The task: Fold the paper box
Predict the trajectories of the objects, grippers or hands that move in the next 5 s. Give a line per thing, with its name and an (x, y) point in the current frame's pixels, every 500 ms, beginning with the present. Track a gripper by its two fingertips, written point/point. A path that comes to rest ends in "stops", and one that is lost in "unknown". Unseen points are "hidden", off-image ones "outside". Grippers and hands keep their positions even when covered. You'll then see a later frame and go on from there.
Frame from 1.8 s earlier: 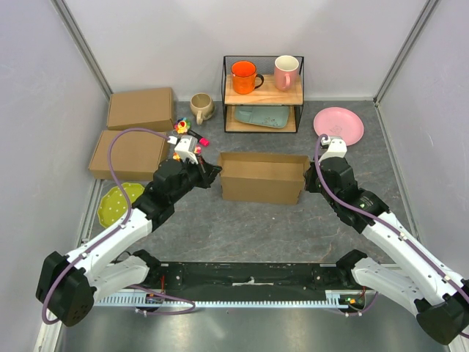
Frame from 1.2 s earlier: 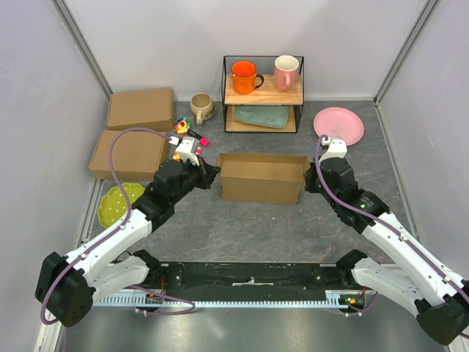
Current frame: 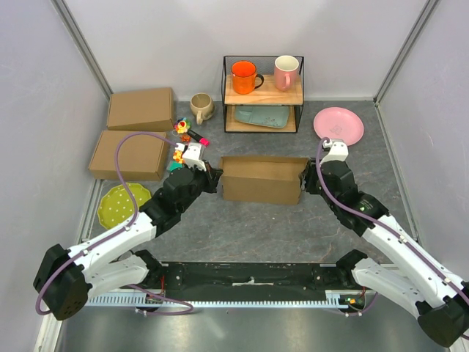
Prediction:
robot's left gripper: (222, 170)/(222, 170) (223, 170)/(223, 170) (223, 170)/(223, 170) (222, 170)/(224, 170) (220, 170)/(224, 171) (219, 161)/(222, 162) (222, 160)/(222, 160) (223, 168)/(223, 168) stops
robot's right gripper: (301, 174)/(313, 174) (306, 165)/(311, 165) (309, 167)/(309, 167) (307, 171)/(307, 171) (306, 170)/(306, 170) (306, 170)/(306, 170) (306, 170)/(306, 170) (306, 172)/(306, 172) (305, 174)/(311, 175) (306, 170)/(310, 170) (308, 169)/(308, 169)

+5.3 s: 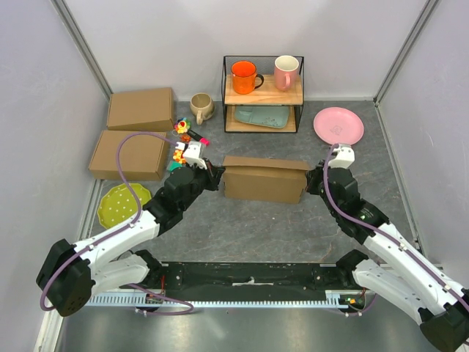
robot's left gripper: (224, 168)/(224, 168) (225, 168)/(225, 168) (225, 168)/(225, 168) (225, 168)/(225, 168) (225, 168)/(225, 168) (225, 168)/(225, 168) (225, 168)/(225, 168) (226, 169)/(226, 169) (226, 169)/(226, 169) (222, 170)/(226, 171) (206, 181)/(214, 182)
robot's right gripper: (308, 173)/(308, 173) (306, 174)/(315, 175) (306, 159)/(310, 159) (307, 168)/(314, 168) (308, 172)/(313, 172) (309, 173)/(311, 173) (309, 175)/(309, 175) (309, 177)/(312, 177) (305, 162)/(308, 162) (300, 169)/(302, 169) (300, 167)/(302, 167)

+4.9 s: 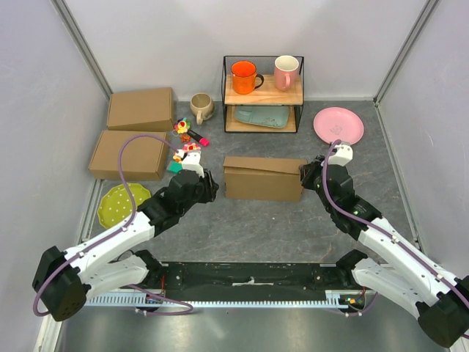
robot's left gripper: (208, 184)/(217, 185) (203, 163)/(213, 162) (221, 164)/(221, 164) (210, 157)/(210, 157) (226, 159)/(226, 159) (224, 145)/(224, 145) (239, 163)/(239, 163) (241, 165)/(241, 165) (258, 160)/(258, 160) (270, 180)/(271, 180) (270, 180)/(271, 180)
robot's right gripper: (300, 167)/(302, 168) (300, 167)/(302, 167) (301, 167)/(302, 167) (301, 167)/(302, 167) (301, 167)/(301, 168) (301, 168)/(301, 168) (301, 167)/(302, 167) (280, 170)/(280, 170) (278, 169)/(278, 169) (285, 167)/(286, 167) (305, 158)/(305, 158)

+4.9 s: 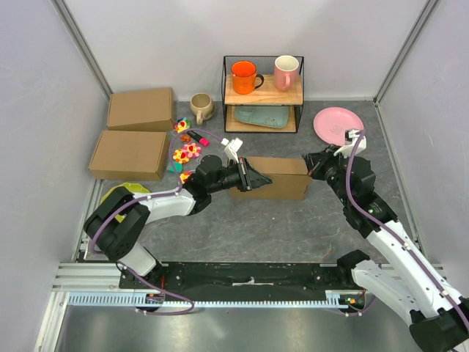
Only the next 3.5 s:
brown cardboard box: (270, 178) (269, 177) (269, 177) (268, 176) (268, 181) (265, 198) (265, 212) (265, 219)
robot's left gripper: (270, 180)/(271, 180) (270, 181)/(270, 181) (245, 146)/(254, 149) (235, 161)/(244, 162) (241, 178)/(243, 178) (229, 209)/(232, 211) (217, 207)/(224, 209) (202, 213)/(221, 209)
robot's right gripper: (304, 154)/(304, 154) (305, 168)/(305, 168) (303, 154)/(319, 158) (298, 165)/(311, 168) (301, 176)/(309, 178) (301, 190)/(315, 194) (302, 190)/(317, 195) (302, 191)/(319, 195)

